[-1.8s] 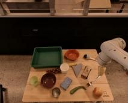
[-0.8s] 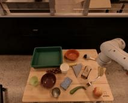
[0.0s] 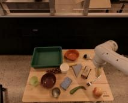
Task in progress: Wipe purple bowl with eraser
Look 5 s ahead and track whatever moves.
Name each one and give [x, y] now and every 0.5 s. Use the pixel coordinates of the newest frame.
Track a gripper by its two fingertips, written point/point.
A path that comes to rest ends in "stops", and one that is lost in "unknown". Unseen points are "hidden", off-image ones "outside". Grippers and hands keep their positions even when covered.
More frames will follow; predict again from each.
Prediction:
robot's right gripper: [97, 75]/[92, 61] [93, 75]/[88, 62] [90, 75]/[84, 62] [88, 75]/[81, 62] [86, 75]/[80, 63] [85, 75]/[79, 63] [84, 75]/[78, 64] [85, 75]/[78, 64] [87, 75]/[79, 65] [89, 76]/[79, 66] [90, 76]/[80, 68]

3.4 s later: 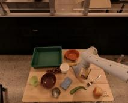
rectangular board eraser: [86, 72] [86, 72] [86, 71] [86, 70] [86, 70] [86, 69] [85, 68] [85, 68] [85, 67] [85, 66] [84, 65]
robot's right gripper: [84, 75]/[78, 64] [86, 75]/[79, 65] [88, 76]/[79, 66] [90, 76]/[80, 68] [90, 76]/[80, 69] [86, 74]/[83, 72] [86, 72]/[85, 71] [86, 71]/[85, 70] [87, 69]/[85, 68] [84, 66]/[83, 65] [84, 65]/[83, 64]

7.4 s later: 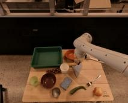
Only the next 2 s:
rectangular board eraser: [79, 59] [75, 59] [72, 60] [68, 60] [65, 61]
robot's right gripper: [78, 59]/[77, 59] [78, 59]/[77, 58] [73, 58]/[71, 58] [68, 60]/[67, 59] [64, 62]/[63, 61]

